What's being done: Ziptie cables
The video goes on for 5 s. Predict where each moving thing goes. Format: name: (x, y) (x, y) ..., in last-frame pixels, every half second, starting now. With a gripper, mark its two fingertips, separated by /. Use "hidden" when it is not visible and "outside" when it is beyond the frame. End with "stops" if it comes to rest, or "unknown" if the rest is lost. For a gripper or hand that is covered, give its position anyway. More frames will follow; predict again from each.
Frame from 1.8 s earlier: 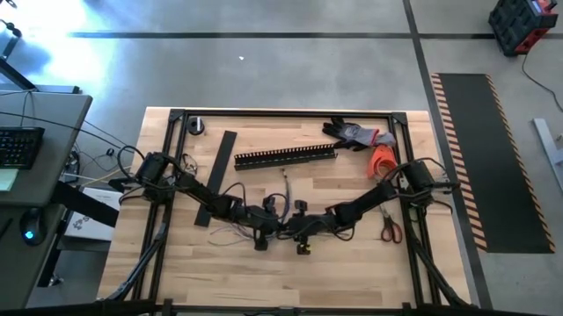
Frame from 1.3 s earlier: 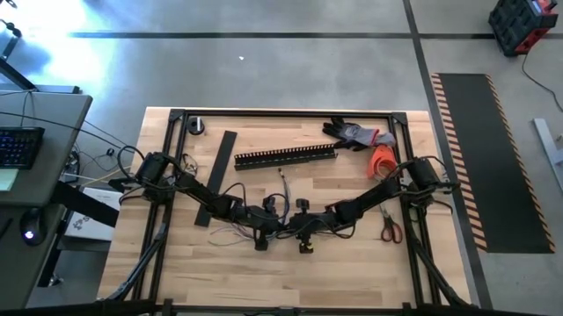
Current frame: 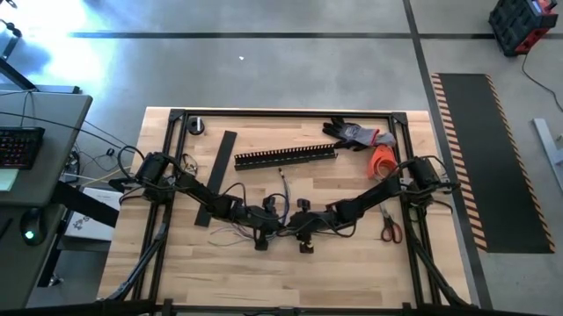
robot's right gripper: (287, 233)/(287, 227) (289, 228)/(289, 228) (301, 236)/(301, 236) (293, 235)/(293, 230) (283, 231)/(284, 227) (288, 229)/(288, 229) (289, 231)/(289, 231) (288, 231)/(288, 231) (288, 231)/(288, 231) (300, 232)/(300, 232) (306, 226)/(309, 216)

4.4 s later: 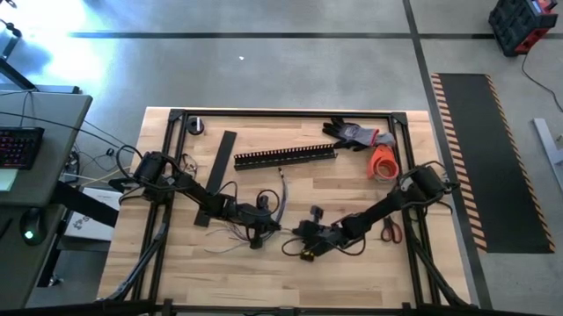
robot's left gripper: (280, 228)/(280, 228) (285, 224)/(284, 229) (271, 194)/(273, 203) (280, 222)/(279, 231) (282, 222)/(281, 231) (282, 226)/(282, 227) (279, 226)/(279, 226) (278, 225)/(278, 225) (271, 197)/(272, 199) (266, 159)/(268, 165) (267, 166)/(268, 171)
robot's right gripper: (297, 233)/(297, 233) (307, 224)/(309, 216) (303, 231)/(304, 218) (284, 232)/(285, 223) (283, 229)/(283, 228) (283, 228)/(283, 228) (286, 230)/(286, 230) (294, 235)/(294, 235) (297, 236)/(298, 224) (295, 218)/(297, 205) (289, 217)/(289, 204)

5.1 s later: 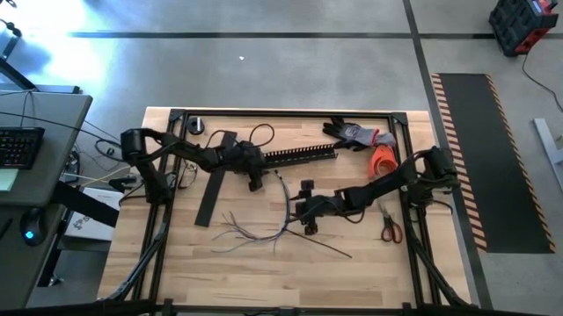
multicolored cable bundle: (263, 222) (265, 223) (263, 231) (260, 239) (259, 245) (263, 243) (263, 242) (272, 232) (274, 231) (280, 227) (276, 198)
black zip tie: (317, 242) (317, 251) (311, 262) (305, 274) (300, 283) (300, 283) (298, 282) (301, 264) (303, 262) (306, 260) (292, 232)
robot's left gripper: (268, 168)/(269, 173) (272, 174)/(273, 179) (273, 178)/(274, 185) (269, 194)/(270, 201) (266, 206)/(267, 213) (267, 207)/(267, 214) (271, 221)/(270, 229) (273, 225)/(272, 238) (282, 231)/(282, 244) (279, 235)/(279, 236) (256, 193)/(256, 193)
robot's right gripper: (289, 213)/(289, 201) (293, 198)/(285, 189) (294, 199)/(289, 196) (300, 217)/(300, 217) (303, 236)/(300, 232) (308, 216)/(303, 212) (306, 213)/(306, 213) (310, 196)/(310, 196) (312, 194)/(312, 194) (318, 192)/(318, 192) (317, 167)/(317, 167)

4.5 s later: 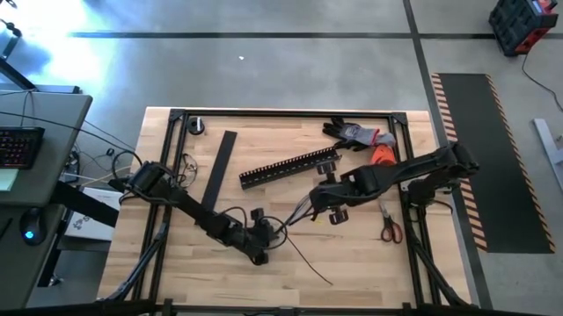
multicolored cable bundle: (280, 227) (276, 198) (272, 169) (278, 168) (285, 167) (286, 167) (291, 166) (292, 166) (292, 166) (292, 170) (293, 178)
black zip tie: (306, 260) (292, 232) (277, 205) (288, 200) (299, 196) (290, 186) (301, 186) (303, 185) (301, 185) (304, 188) (310, 195)
robot's left gripper: (279, 235)/(279, 236) (256, 193)/(256, 193) (252, 174)/(252, 174) (260, 176)/(260, 177) (255, 167)/(257, 174) (257, 181)/(260, 188) (263, 184)/(266, 190) (275, 176)/(279, 185) (277, 178)/(281, 187) (283, 186)/(284, 189) (274, 168)/(276, 177)
robot's right gripper: (318, 192)/(318, 192) (317, 167)/(317, 167) (318, 150)/(318, 150) (326, 147)/(326, 147) (333, 143)/(333, 143) (343, 150)/(343, 150) (339, 157)/(341, 146) (314, 203)/(315, 192) (314, 220)/(313, 208) (293, 256)/(291, 241) (284, 258)/(283, 243)

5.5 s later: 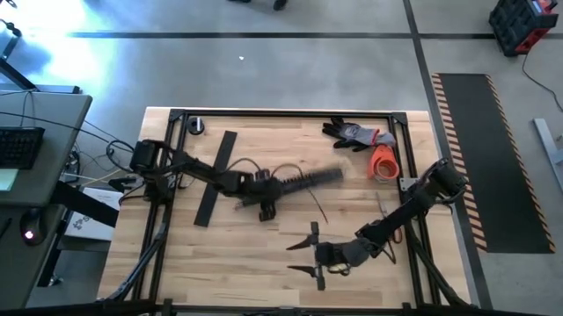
multicolored cable bundle: (293, 185) (291, 211) (289, 231) stops
black zip tie: (315, 201) (307, 236) (300, 264) stops
black slotted cable duct: (292, 185) (289, 211) (286, 231) stops
flat black duct cover: (216, 178) (216, 178) (216, 178) (216, 178) (217, 178) (220, 178) (228, 183) (245, 197) (245, 197) (268, 193) (269, 194)
robot's left gripper: (278, 198)/(278, 199) (270, 238)/(270, 238) (270, 237)/(271, 243) (241, 187)/(247, 196) (212, 175)/(226, 183) (214, 174)/(228, 180) (226, 177)/(234, 181) (251, 184)/(255, 189) (249, 192)/(253, 199) (271, 191)/(273, 198) (283, 188)/(284, 196)
robot's right gripper: (288, 266)/(287, 251) (307, 271)/(306, 254) (306, 269)/(305, 252) (300, 260)/(300, 244) (297, 258)/(296, 242) (296, 257)/(295, 241) (296, 258)/(296, 242) (305, 257)/(305, 241) (296, 244)/(296, 229) (295, 245)/(295, 230) (289, 217)/(288, 202)

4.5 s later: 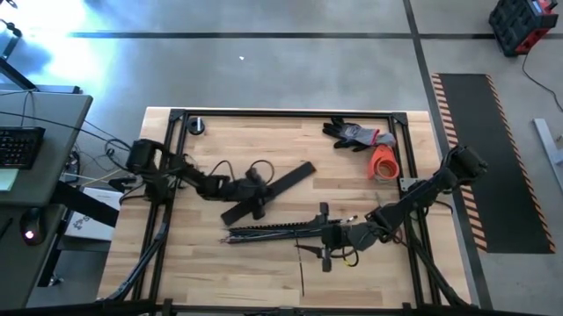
flat black duct cover: (268, 193) (269, 194) (270, 194) (272, 194) (274, 192) (271, 190) (269, 191) (276, 209) (278, 228) stops
robot's left gripper: (271, 191)/(273, 198) (283, 188)/(284, 196) (254, 192)/(257, 199) (252, 192)/(256, 199) (253, 192)/(257, 199) (256, 199)/(259, 206) (243, 202)/(245, 210) (226, 198)/(226, 203) (231, 216)/(231, 216) (236, 225)/(236, 225) (233, 231)/(233, 231)
robot's right gripper: (295, 245)/(295, 230) (289, 217)/(288, 202) (286, 200)/(284, 182) (284, 198)/(281, 181) (286, 201)/(284, 187) (282, 197)/(283, 187) (283, 193)/(283, 181) (287, 215)/(286, 202) (284, 231)/(283, 218) stops

